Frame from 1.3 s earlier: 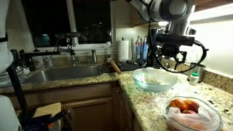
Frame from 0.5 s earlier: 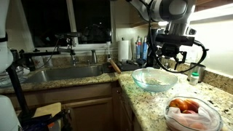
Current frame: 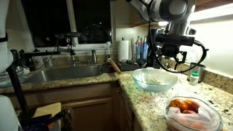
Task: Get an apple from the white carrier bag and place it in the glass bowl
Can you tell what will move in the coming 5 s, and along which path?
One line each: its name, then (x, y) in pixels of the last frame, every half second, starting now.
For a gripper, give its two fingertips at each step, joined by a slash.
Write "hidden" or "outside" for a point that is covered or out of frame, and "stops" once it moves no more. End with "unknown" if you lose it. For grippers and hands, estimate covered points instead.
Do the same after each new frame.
gripper: (175, 69)/(158, 65) (174, 69)/(158, 65) (175, 69)/(158, 65) (178, 70)/(160, 66) (180, 72)/(162, 68) (182, 78)/(164, 74) (182, 83)/(165, 78) (181, 91)/(166, 85) (189, 100)/(173, 94) (195, 101)/(178, 95) (194, 98)/(177, 93)

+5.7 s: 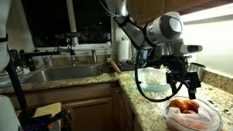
gripper: (192, 99)/(175, 94) (192, 101)/(176, 96) (197, 101)/(180, 96) (197, 100)/(180, 95) (195, 101)/(178, 96) (192, 102)/(175, 96) (191, 106)/(174, 99) (189, 109)/(172, 102) (189, 108)/(172, 101) (188, 107)/(173, 102) (187, 107)/(175, 102)

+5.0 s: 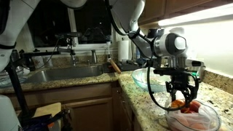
red-orange apple: (180, 107) (181, 106) (182, 104) (183, 103) (184, 100) (186, 94) (185, 87) (183, 80) (175, 74) (167, 73) (164, 74)
gripper: (187, 107)/(175, 102) (188, 106)/(175, 102) (190, 105)/(177, 100) (191, 102)/(178, 99) (191, 99)/(178, 96) (195, 91)/(181, 89) (194, 84)/(180, 84) (190, 77)/(177, 78) (182, 71)/(170, 72) (173, 70)/(162, 71) (170, 71)/(159, 71)

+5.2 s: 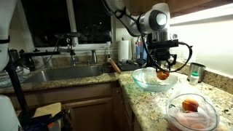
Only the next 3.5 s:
red-orange apple: (163, 74) (162, 74) (160, 75) (157, 76) (156, 78) (155, 78) (156, 81) (157, 83)
gripper: (169, 72)/(158, 72) (167, 72)/(157, 72) (166, 72)/(156, 72) (162, 76)/(153, 75) (161, 77)/(152, 75) (161, 78)/(152, 76) (161, 78)/(151, 76) (163, 76)/(151, 74)

